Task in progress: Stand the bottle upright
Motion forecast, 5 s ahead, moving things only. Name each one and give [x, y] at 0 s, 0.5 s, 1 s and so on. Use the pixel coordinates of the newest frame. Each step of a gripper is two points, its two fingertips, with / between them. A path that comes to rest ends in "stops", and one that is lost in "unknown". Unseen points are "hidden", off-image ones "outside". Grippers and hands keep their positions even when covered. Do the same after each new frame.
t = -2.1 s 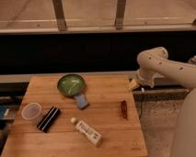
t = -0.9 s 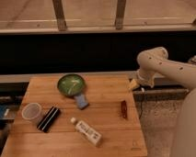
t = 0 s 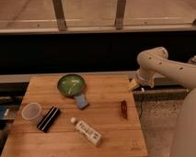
robot's right gripper: [129, 91]/[148, 87] [129, 91]/[148, 86] [121, 93]/[139, 85] [108, 105]/[124, 92] [109, 106]/[125, 93] [98, 109]/[111, 95] [81, 116]/[92, 99] [82, 116]/[93, 99] [74, 120]/[84, 103] [72, 122]/[83, 105] [68, 126]/[79, 109]

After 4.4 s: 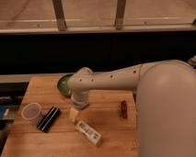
white labeled plastic bottle: [87, 132] [87, 132] [87, 132] [87, 132] [87, 132] [88, 132] [88, 131] [88, 131] [89, 129] [94, 119] [96, 106]
robot's right gripper: [72, 122]/[83, 105] [69, 125]/[80, 108] [68, 127]/[79, 110] [68, 129]/[80, 113] [69, 130]/[81, 114] [68, 131]/[80, 115] [69, 130]/[80, 116] [72, 126]/[76, 121] [74, 121]/[75, 120] [79, 110]/[80, 109] [82, 96]/[82, 96]

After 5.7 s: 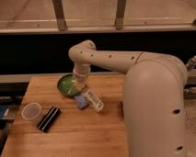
white labeled plastic bottle: [92, 98] [91, 96] [92, 102] [92, 103] [91, 97] [90, 82] [88, 77] [88, 77] [90, 79] [91, 83] [91, 83]
robot's right gripper: [80, 88]/[80, 88] [79, 86]/[80, 85] [80, 92]/[80, 91] [79, 92]/[80, 91] [80, 87]/[80, 86] [79, 73]/[80, 72] [79, 67]/[79, 66] [79, 68]/[79, 67] [82, 71]/[82, 70] [83, 72]/[84, 72] [82, 76]/[85, 71]

